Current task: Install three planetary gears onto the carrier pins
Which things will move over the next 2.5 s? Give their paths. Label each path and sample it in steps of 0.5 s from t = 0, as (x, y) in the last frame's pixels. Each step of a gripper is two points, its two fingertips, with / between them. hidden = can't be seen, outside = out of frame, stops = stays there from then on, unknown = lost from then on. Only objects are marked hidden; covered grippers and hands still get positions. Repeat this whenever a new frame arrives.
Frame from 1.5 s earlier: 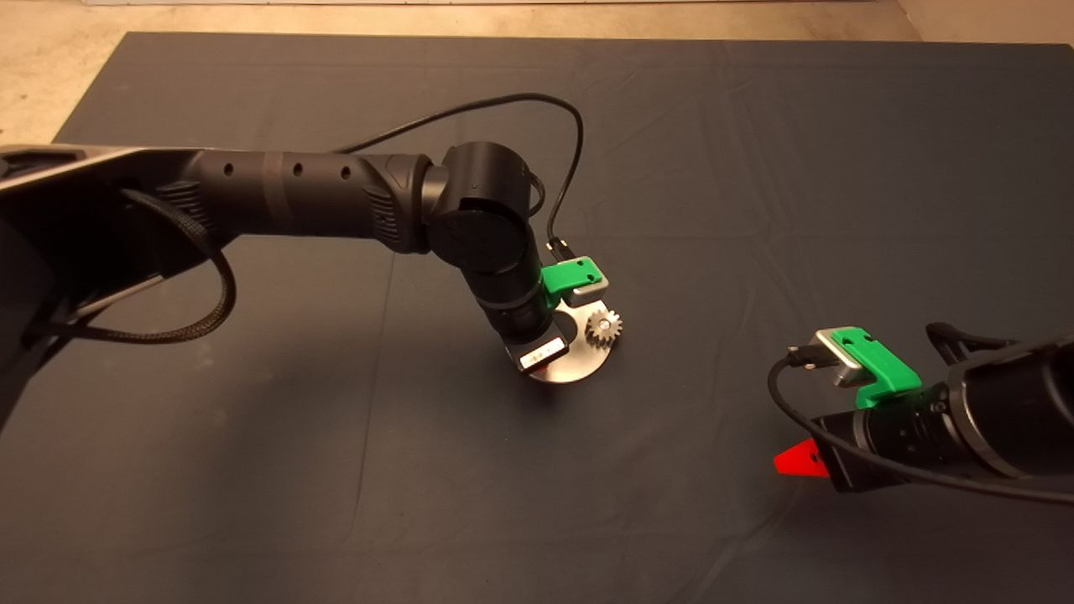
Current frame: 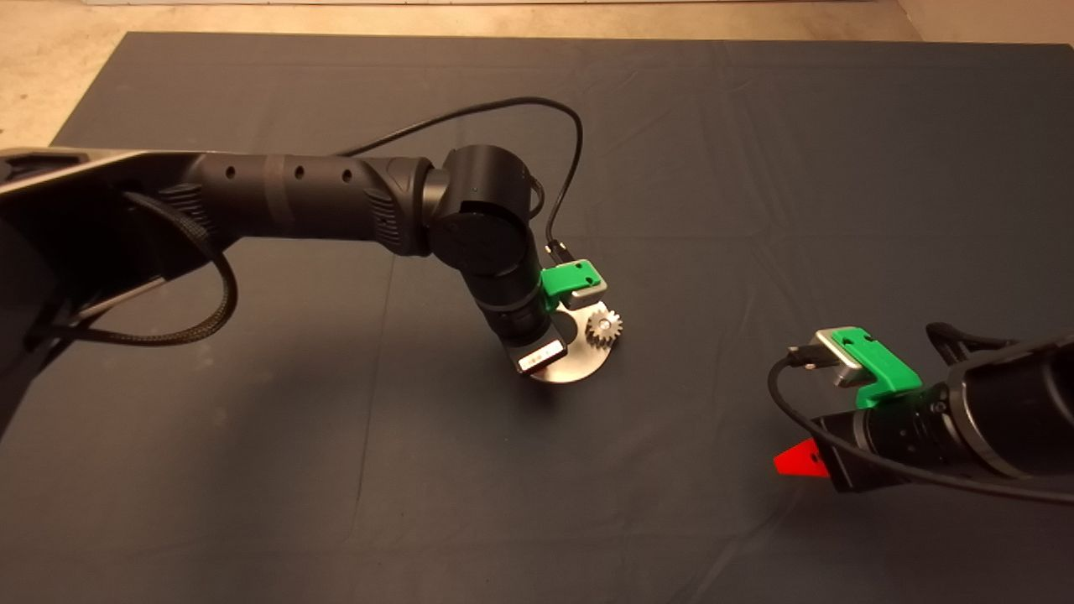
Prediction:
robot's left gripper: (526, 344)/(539, 365) (533, 345)/(547, 367) (535, 345)/(550, 369) (529, 343)/(545, 370) (408, 362)/(433, 383) (304, 480)/(343, 494)
robot's right gripper: (784, 466)/(833, 458) (784, 466)/(833, 459) (784, 466)/(833, 458) (784, 466)/(833, 459) (775, 448)/(823, 438) (747, 427)/(795, 411)

